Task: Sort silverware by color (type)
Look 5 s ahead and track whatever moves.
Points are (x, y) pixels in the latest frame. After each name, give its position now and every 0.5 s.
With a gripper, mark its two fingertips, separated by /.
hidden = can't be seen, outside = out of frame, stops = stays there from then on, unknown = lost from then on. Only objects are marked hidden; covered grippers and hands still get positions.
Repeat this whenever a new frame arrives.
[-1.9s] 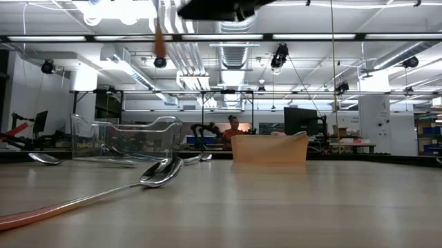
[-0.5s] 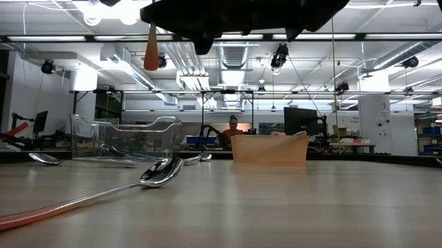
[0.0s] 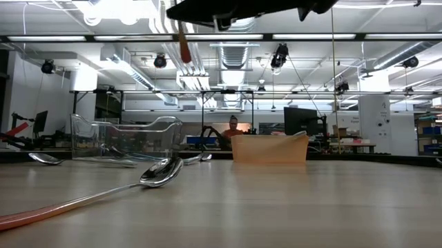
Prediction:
orange-handled spoon: (181, 25) (200, 13) (201, 11) (202, 17) (204, 17) (204, 16) (170, 14) (135, 13) (57, 8) hidden hidden
robot's left gripper: outside outside outside outside outside outside outside outside (64, 14)/(64, 14) outside outside
robot's right gripper: (168, 16)/(168, 16) (193, 3)/(193, 3) (196, 4)/(196, 4) (196, 9)/(196, 9) (198, 9)/(198, 9) (198, 9)/(198, 9) (195, 10)/(200, 13) (195, 17)/(202, 18) (204, 29)/(210, 29) stops

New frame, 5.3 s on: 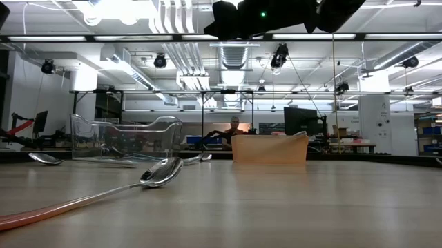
robot's left gripper: outside outside outside outside outside outside (33, 74)/(33, 72) (136, 36)/(135, 35) (153, 0)/outside (128, 6)/(129, 5) (113, 9)/(114, 9)
robot's right gripper: (204, 32)/(210, 31) (204, 32)/(210, 32) (204, 32)/(210, 32) (204, 32)/(210, 32) (204, 32)/(210, 32) (204, 32)/(210, 32) (204, 32)/(210, 32) (199, 32)/(204, 35) (182, 43)/(187, 49) (167, 69)/(175, 72) (121, 84)/(129, 85)

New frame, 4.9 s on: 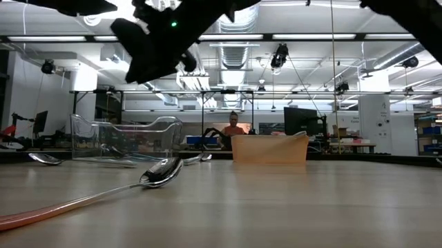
white-handled spoon: (82, 161) (82, 161) (82, 161) (82, 161) (84, 161) (84, 160) (126, 112) (181, 83) (229, 94) (252, 89) (262, 94)
robot's left gripper: (116, 9)/(117, 9) (108, 7)/(109, 7) (107, 6)/(108, 6) (107, 6)/(108, 6) (107, 6)/(108, 6) (107, 6)/(108, 6) (107, 6)/(108, 6) (107, 6)/(108, 6) (108, 9)/(109, 9) stops
robot's right gripper: (129, 79)/(138, 80) (94, 103)/(104, 103) (82, 137)/(92, 137) (88, 158)/(104, 155) (96, 171)/(106, 169) (95, 166)/(97, 166) (129, 119)/(130, 119) (188, 73)/(188, 73) (236, 92)/(236, 92) (257, 84)/(257, 84) (267, 94)/(267, 94)

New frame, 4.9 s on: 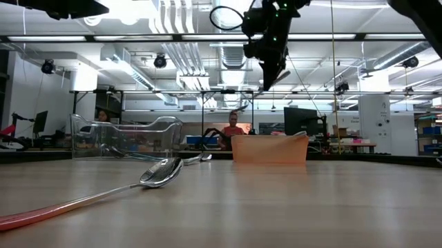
white-handled spoon: (260, 93) (266, 99) (272, 106) (278, 112) (279, 119) (280, 127) (281, 132) stops
robot's right gripper: (265, 90)/(265, 90) (274, 104)/(274, 104) (274, 113)/(274, 113) (276, 116)/(276, 117) (277, 124)/(278, 124) (276, 130)/(276, 130) (278, 137)/(278, 137) stops

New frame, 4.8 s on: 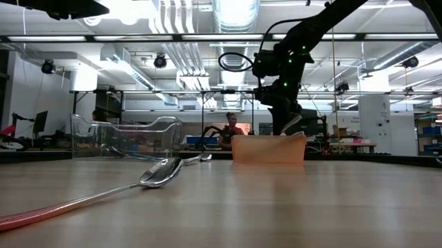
white-handled spoon: (279, 133) (279, 133) (278, 143) stops
robot's left gripper: (109, 12)/(110, 12) (109, 13)/(110, 13) (109, 13)/(110, 13) (109, 13)/(110, 13) (109, 12)/(110, 12) (109, 13)/(110, 12) (109, 13)/(110, 12) (115, 14)/(115, 11) (130, 26)/(130, 24) (138, 28)/(139, 26) (142, 28)/(143, 27)
robot's right gripper: (275, 137)/(276, 137) (275, 137)/(276, 137) (275, 137)/(277, 137) (273, 125)/(277, 126) (265, 90)/(271, 93) (264, 78)/(269, 82) (322, 78)/(326, 83) outside outside outside outside

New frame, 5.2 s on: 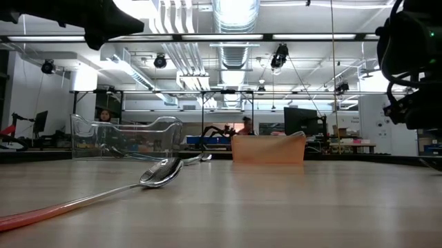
blue-gray-handled spoon: (434, 165) (430, 167) (388, 131) (298, 74) (263, 52) (235, 35) (236, 35) (235, 34) (234, 33) (234, 32) (238, 27)
robot's left gripper: (143, 29)/(143, 27) (144, 28)/(145, 26) (150, 32)/(151, 31) (166, 41)/(166, 39) (175, 40)/(176, 38) (186, 28)/(187, 26) (201, 43)/(202, 42) (228, 56)/(234, 54) (230, 57)/(239, 56) (234, 54)/(235, 54) (239, 49)/(239, 49)
robot's right gripper: outside outside (376, 130)/(376, 130) (287, 67)/(287, 67) (243, 53)/(243, 53) (233, 19)/(233, 19) (233, 26)/(234, 26) (232, 25)/(232, 25) stops

